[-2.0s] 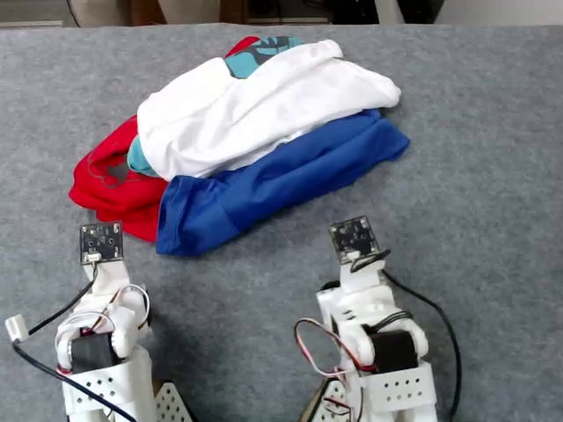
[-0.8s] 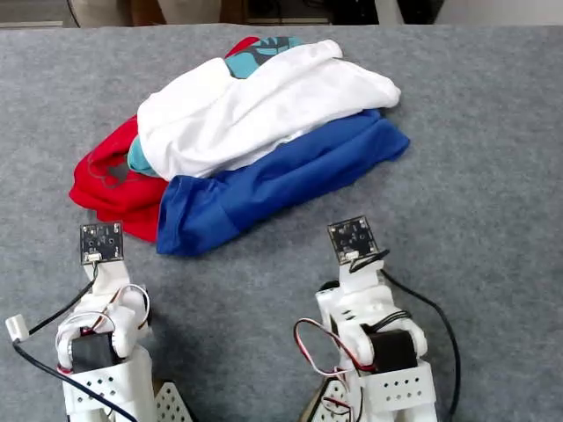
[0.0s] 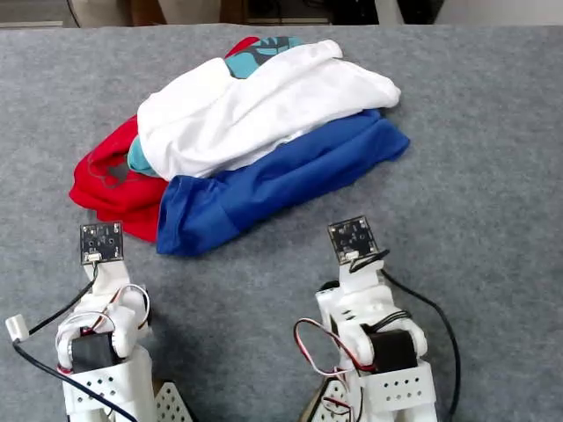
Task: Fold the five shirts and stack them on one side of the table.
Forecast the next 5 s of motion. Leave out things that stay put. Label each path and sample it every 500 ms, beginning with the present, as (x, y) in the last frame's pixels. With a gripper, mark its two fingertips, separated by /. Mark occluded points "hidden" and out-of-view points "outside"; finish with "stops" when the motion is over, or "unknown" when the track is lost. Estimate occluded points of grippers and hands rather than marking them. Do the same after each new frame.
right gripper: (329, 287)/(344, 285) (329, 287)/(344, 285) (329, 287)/(344, 285) (329, 287)/(344, 285) (328, 287)/(343, 285) (311, 280)/(329, 276) (292, 238)/(328, 226) (268, 189)/(317, 170) (204, 154)/(246, 132) (180, 145)/(204, 132) (179, 130)/(187, 126)

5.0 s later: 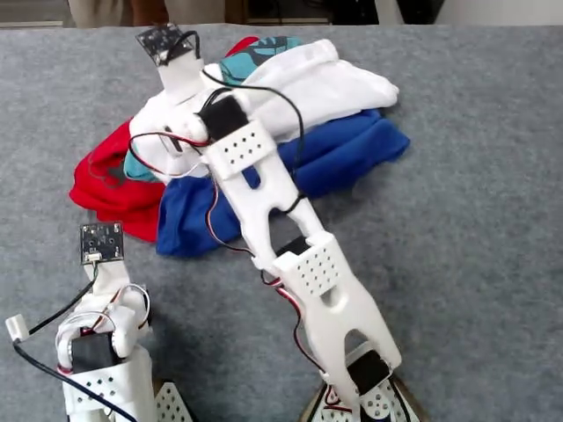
white printed shirt: (255, 106) (302, 87) (348, 93) (394, 139) (440, 186) (430, 191) stops
red shirt: (154, 154) (154, 154) (154, 154) (154, 154) (154, 154) (147, 154) (106, 149) (53, 165) (52, 170) (51, 175) (51, 178)
turquoise printed shirt: (227, 113) (227, 113) (228, 112) (232, 112) (236, 111) (232, 108) (219, 99) (180, 103) (155, 113) (130, 124) (106, 134)
dark olive shirt: hidden hidden hidden hidden hidden hidden hidden (153, 114) (171, 111) (188, 109) (203, 108)
left gripper: (123, 303)/(139, 301) (90, 258)/(114, 251) (92, 224)/(125, 214) (146, 210)/(188, 196) (201, 195)/(252, 178) (175, 185)/(195, 183) (109, 128)/(118, 127) outside outside outside (18, 128)/(21, 125)
right gripper: (179, 130)/(187, 126) (279, 68)/(289, 65) (369, 59)/(380, 57) (444, 128)/(454, 130) (519, 198)/(528, 202) (481, 238)/(490, 241) (440, 242)/(449, 244) (431, 243)/(440, 244) stops

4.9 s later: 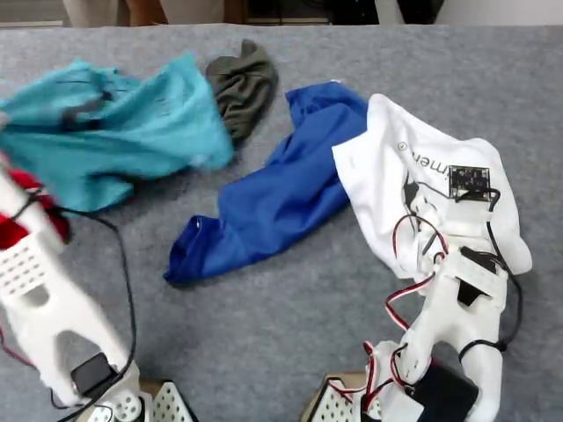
white printed shirt: (431, 195) (431, 195) (431, 195) (431, 195) (431, 195) (431, 195) (431, 195) (430, 195) (424, 195) (421, 195) (419, 194)
blue shirt: (281, 187) (281, 187) (281, 187) (281, 187) (281, 187) (281, 187) (281, 187) (278, 184) (231, 167) (77, 158) (77, 163)
turquoise printed shirt: (110, 132) (88, 141) (66, 149) (55, 148) (40, 186) (40, 188) (40, 189) (40, 189) (38, 190) (31, 197) (31, 197)
dark olive shirt: (202, 107) (203, 110) (204, 113) (192, 121) (31, 125) stops
left gripper: (0, 127)/(0, 125) (91, 132)/(105, 126) (182, 136)/(209, 127) (144, 134)/(155, 132) outside (40, 119)/(88, 107) (170, 205)/(214, 202) (215, 237)/(245, 241) (169, 187)/(179, 186) outside outside
right gripper: (429, 243)/(438, 244) (429, 243)/(438, 244) (429, 243)/(438, 244) (429, 243)/(438, 244) (429, 243)/(438, 244) (427, 243)/(436, 244) (426, 243)/(435, 244) (426, 243)/(435, 244) (426, 243)/(435, 244) (426, 243)/(435, 244) (416, 236)/(425, 237)

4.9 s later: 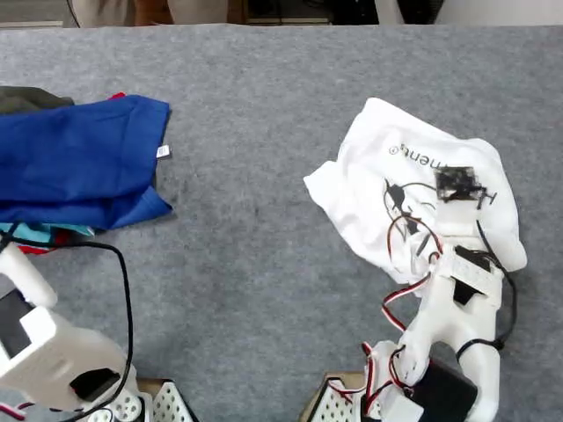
white printed shirt: (421, 195) (412, 191) (412, 191) (390, 186) (334, 172) (331, 187) (361, 215) (376, 220) (366, 221) (356, 222) (349, 233)
blue shirt: (77, 163) (77, 163) (40, 154) (15, 150) (9, 151) (8, 152) (10, 154) stops
turquoise printed shirt: (31, 197) (31, 197) (23, 196) (19, 196) (22, 197) (25, 198) stops
dark olive shirt: (31, 126) (31, 126) (18, 127) (10, 128) stops
left gripper: outside (79, 176)/(128, 143) (30, 159)/(48, 144) (0, 150)/(1, 143) (0, 151)/(3, 141) (21, 160)/(38, 143) (78, 169)/(114, 147) (201, 165)/(239, 160) (229, 198)/(252, 197) (258, 230)/(266, 234) (243, 252)/(252, 257)
right gripper: (424, 243)/(433, 244) (385, 211)/(394, 207) (382, 210)/(391, 206) (355, 191)/(364, 187) (293, 146)/(303, 139) (340, 175)/(348, 169) (442, 246)/(450, 240) (465, 270)/(476, 255) (436, 250)/(446, 231) (406, 230)/(415, 207) (463, 218)/(466, 190)

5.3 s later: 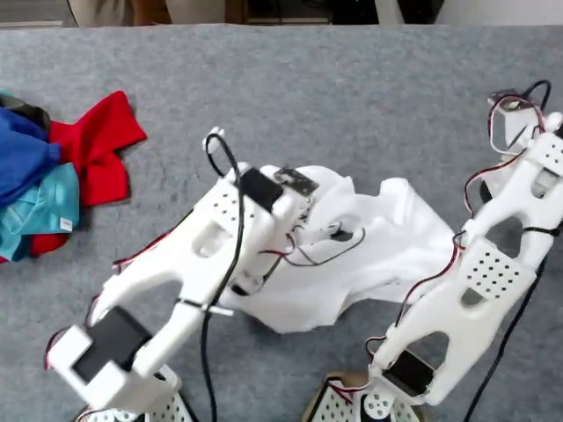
left gripper: (229, 287)/(239, 294) (208, 282)/(258, 297) (151, 238)/(208, 229) (146, 238)/(202, 229) stops
right gripper: (484, 209)/(486, 183) (442, 207)/(447, 180) (374, 239)/(384, 207) (389, 241)/(398, 211) (415, 227)/(435, 202) (421, 218)/(446, 202) (427, 209)/(456, 202) (433, 200)/(466, 202) (432, 197)/(465, 200) (431, 194)/(464, 198) (435, 191)/(466, 197)

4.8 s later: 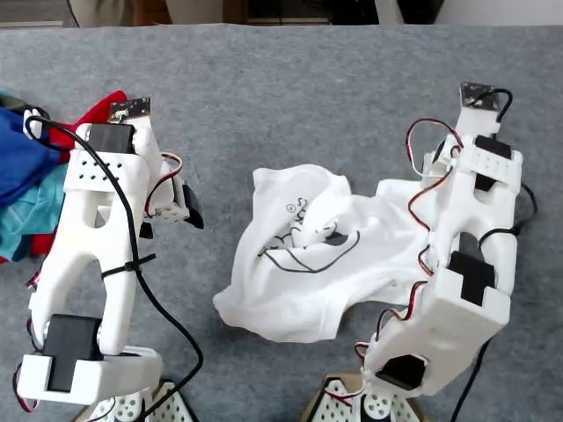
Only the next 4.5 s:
white printed shirt: (331, 253) (331, 253) (331, 253) (331, 253) (331, 253) (333, 251) (339, 248) (380, 250) (405, 257) (405, 256)
left gripper: (146, 238)/(202, 229) (146, 238)/(202, 229) (146, 238)/(202, 229) (146, 238)/(202, 229) (146, 238)/(202, 229) (146, 238)/(202, 229) (146, 236)/(202, 226) (213, 196)/(268, 189) (278, 201)/(318, 198) (281, 199)/(298, 198)
right gripper: (431, 192)/(463, 197) (442, 189)/(471, 198) (453, 187)/(480, 199) (450, 191)/(475, 203) (444, 198)/(466, 209) (452, 195)/(461, 200) (460, 178)/(469, 183) (534, 211)/(536, 217) outside outside

